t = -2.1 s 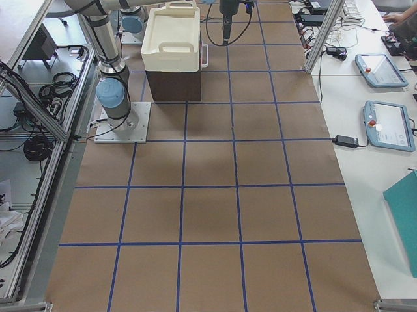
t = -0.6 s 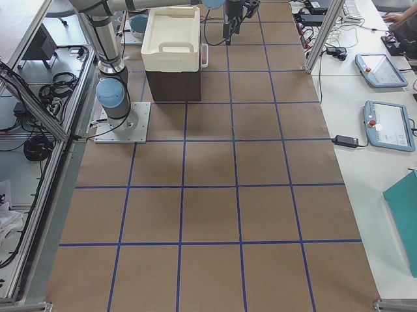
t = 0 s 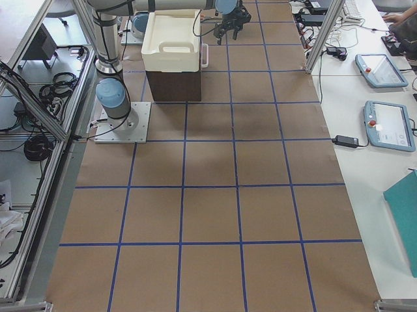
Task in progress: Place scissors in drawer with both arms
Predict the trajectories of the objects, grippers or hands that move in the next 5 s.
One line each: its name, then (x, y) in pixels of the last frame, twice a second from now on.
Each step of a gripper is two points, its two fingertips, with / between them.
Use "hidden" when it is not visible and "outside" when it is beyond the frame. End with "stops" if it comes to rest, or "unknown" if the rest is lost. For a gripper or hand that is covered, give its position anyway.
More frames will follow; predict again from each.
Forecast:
robot's left gripper: (215, 9)/(216, 16) (214, 13)/(215, 20) (212, 14)/(212, 21) (212, 15)/(212, 22) (212, 16)/(212, 22) (211, 16)/(211, 22) (211, 17)/(211, 21) (210, 18)/(210, 21) (211, 18)/(211, 20) (215, 10)/(215, 12) outside/(217, 1)
robot's right gripper: (233, 40)/(219, 45) (231, 45)/(216, 46) (228, 50)/(214, 50) (224, 54)/(210, 52) (220, 59)/(206, 55) (218, 60)/(204, 56) (218, 60)/(204, 56) (218, 62)/(204, 58) (217, 63)/(204, 59) (222, 62)/(208, 59) (226, 60)/(212, 59)

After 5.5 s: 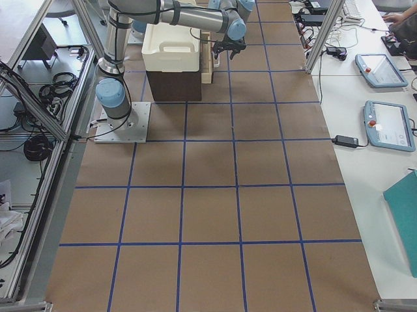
wooden drawer with white handle: (196, 58) (200, 58) (205, 59) (209, 59) (213, 60) (215, 60) (217, 60) stops
robot's right gripper: (229, 59)/(215, 59) (235, 59)/(221, 59) (239, 58)/(225, 59) (243, 59)/(230, 60) (246, 60)/(232, 62) (249, 60)/(235, 62) (251, 60)/(238, 62) (253, 60)/(239, 63) (253, 57)/(239, 60) (251, 48)/(237, 51) (250, 36)/(238, 44)

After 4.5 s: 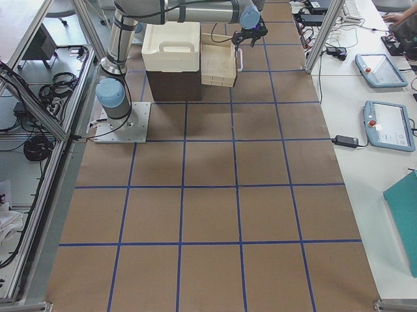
orange-handled scissors: hidden hidden hidden hidden hidden (220, 33) (218, 39) (216, 47) (215, 51) (214, 55) (214, 58)
robot's left gripper: outside outside outside outside (228, 14)/(223, 13) (223, 30)/(218, 30) (220, 41)/(216, 40) (218, 47)/(214, 46) (217, 49)/(212, 48) (218, 50)/(209, 49) (222, 46)/(207, 45)
robot's right gripper: (251, 48)/(237, 51) (250, 36)/(238, 44) (245, 33)/(240, 45) (239, 35)/(236, 46) (238, 35)/(237, 46) (239, 37)/(240, 49) (241, 40)/(241, 51) (241, 40)/(241, 52) (240, 41)/(240, 52) (239, 42)/(239, 53) (236, 42)/(236, 54)

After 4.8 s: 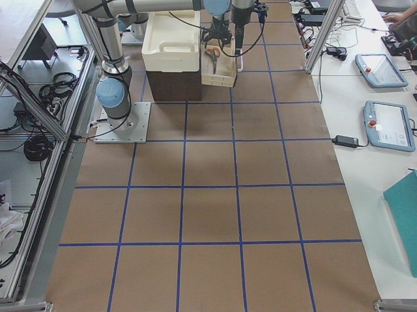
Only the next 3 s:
robot's left gripper: (221, 49)/(206, 47) (228, 38)/(213, 39) (238, 10)/(225, 18) outside/(227, 1) outside outside outside

